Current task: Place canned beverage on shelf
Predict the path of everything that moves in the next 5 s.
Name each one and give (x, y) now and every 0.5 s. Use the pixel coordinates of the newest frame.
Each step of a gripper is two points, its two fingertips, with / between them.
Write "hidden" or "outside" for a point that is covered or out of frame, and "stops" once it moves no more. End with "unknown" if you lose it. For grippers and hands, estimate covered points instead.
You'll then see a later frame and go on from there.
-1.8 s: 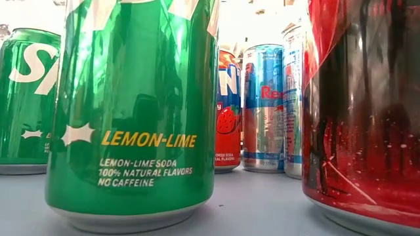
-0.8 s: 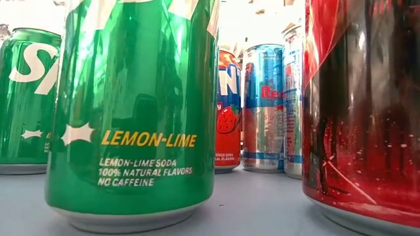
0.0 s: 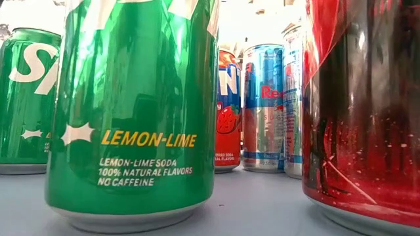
black robot gripper: outside outside outside outside (156, 33)/(226, 32) (168, 53)/(226, 51) (182, 56)/(224, 54) outside outside outside outside

